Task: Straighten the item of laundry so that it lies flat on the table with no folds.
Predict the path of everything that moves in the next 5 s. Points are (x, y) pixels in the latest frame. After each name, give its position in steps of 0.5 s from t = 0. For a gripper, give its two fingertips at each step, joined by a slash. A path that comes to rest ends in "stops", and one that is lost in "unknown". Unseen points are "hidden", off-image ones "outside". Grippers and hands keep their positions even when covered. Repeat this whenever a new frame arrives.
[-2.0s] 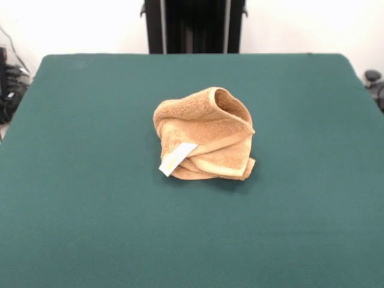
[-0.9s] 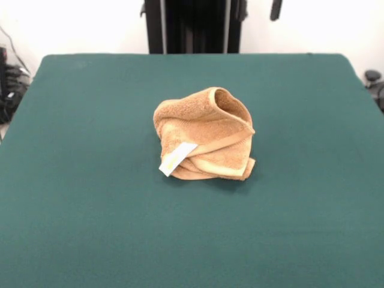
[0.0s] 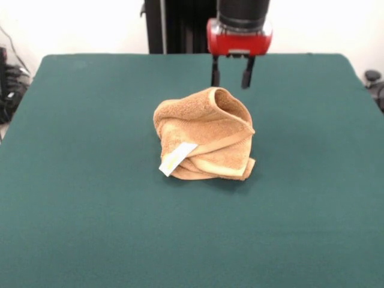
gripper: (249, 91)/(227, 90) (249, 113)/(228, 113) (250, 117)/(228, 117) (261, 83)/(236, 82) (274, 42)/(246, 42) (274, 40)/(246, 40) (278, 46)/(250, 47) (279, 49)/(252, 50) (266, 48)/(239, 47) (250, 58)/(224, 56) (228, 83)/(203, 81)

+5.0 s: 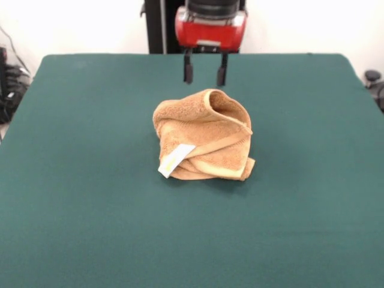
gripper: (226, 86)/(202, 83) (211, 110)/(188, 107) (211, 116)/(188, 113) (227, 96)/(202, 93) (253, 64)/(225, 63) (250, 76)/(222, 74) (232, 103)/(205, 101) (219, 122)/(193, 120) (220, 126)/(194, 123) (221, 129)/(194, 126) (212, 125)/(185, 123)

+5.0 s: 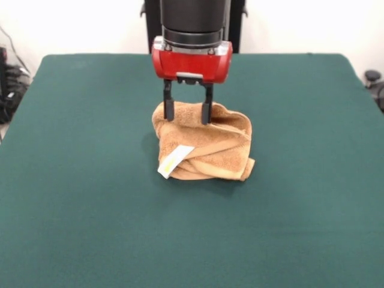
gripper: (212, 125)/(185, 123) (203, 120)/(175, 117) (215, 122)/(186, 120) (221, 124)/(193, 122) (221, 125)/(192, 123) (231, 126)/(202, 125) (242, 114)/(212, 114) (266, 93)/(238, 95) (268, 93)/(240, 95) (263, 94)/(235, 96) (248, 99)/(220, 99)

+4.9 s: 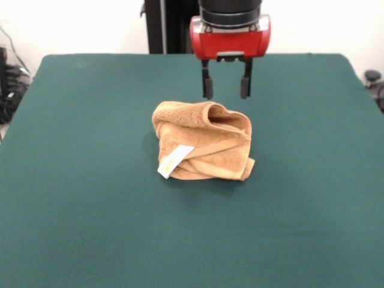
orange towel: (203, 141) (203, 141) (203, 141) (203, 141) (203, 141) (204, 140) (203, 140) (203, 139) (202, 138) (200, 133) (200, 130)
gripper: (250, 98)/(222, 98) (235, 110)/(208, 110) (217, 122)/(190, 120) (218, 121)/(190, 118) (219, 121)/(192, 119) (226, 128)/(201, 126) (226, 132)/(202, 131) (225, 133)/(202, 132) (218, 129)/(194, 128) (202, 108)/(177, 105) (204, 98)/(179, 96)

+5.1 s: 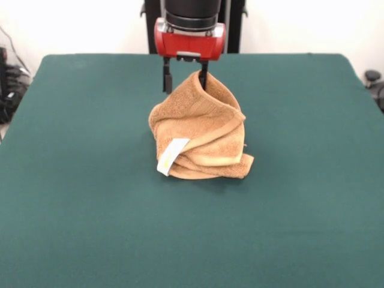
orange towel: (200, 130) (200, 130) (200, 129) (198, 128) (198, 128) (198, 127) (201, 121) (204, 115) (207, 112) (221, 105) (231, 97)
gripper: (204, 97)/(180, 95) (204, 97)/(180, 95) (204, 97)/(180, 95) (192, 96)/(192, 96) (192, 96)/(192, 96) (193, 93)/(193, 93) (196, 76)/(196, 76) (198, 65)/(198, 65) (204, 62)/(204, 62) (227, 52)/(227, 52) (242, 38)/(242, 38)

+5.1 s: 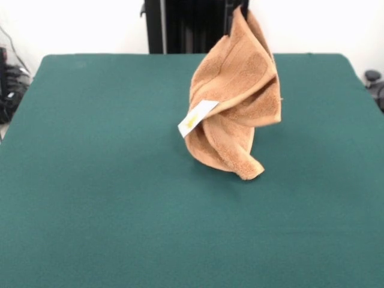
orange towel: (233, 95) (242, 90) (257, 79) (274, 67) (283, 53) (286, 39) (283, 29) (262, 27) (223, 45) (197, 65) (178, 73)
gripper: (243, 36)/(243, 36) (251, 31)/(251, 31) (263, 17)/(263, 17) outside outside outside outside outside outside outside outside

